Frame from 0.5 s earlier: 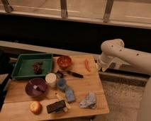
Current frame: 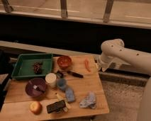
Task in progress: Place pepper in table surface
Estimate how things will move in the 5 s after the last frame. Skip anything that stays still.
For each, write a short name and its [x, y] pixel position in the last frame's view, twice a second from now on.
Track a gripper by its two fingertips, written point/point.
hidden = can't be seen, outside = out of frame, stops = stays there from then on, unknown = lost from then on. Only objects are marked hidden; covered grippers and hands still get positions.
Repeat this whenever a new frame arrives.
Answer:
robot's right gripper: [95, 72]/[105, 70] [95, 72]/[105, 70] [95, 72]/[105, 70] [95, 72]/[105, 70] [93, 70]/[102, 67] [84, 63]/[92, 61] [83, 62]/[92, 59] [86, 64]/[94, 62] [87, 66]/[95, 64] [86, 67]/[94, 66] [85, 67]/[92, 67]

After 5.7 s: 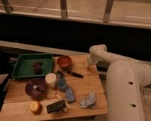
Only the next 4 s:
red chili pepper: [88, 65] [88, 63] [89, 60] [87, 66] [86, 71] [85, 73] [86, 73] stops
robot's right gripper: [88, 67]/[90, 66] [88, 64]/[90, 63] [90, 63]/[92, 62] [87, 67]/[89, 66] [86, 73]/[87, 73] [84, 76]/[90, 74] [83, 75]/[93, 72] [84, 72]/[94, 69] [90, 62]/[102, 61]

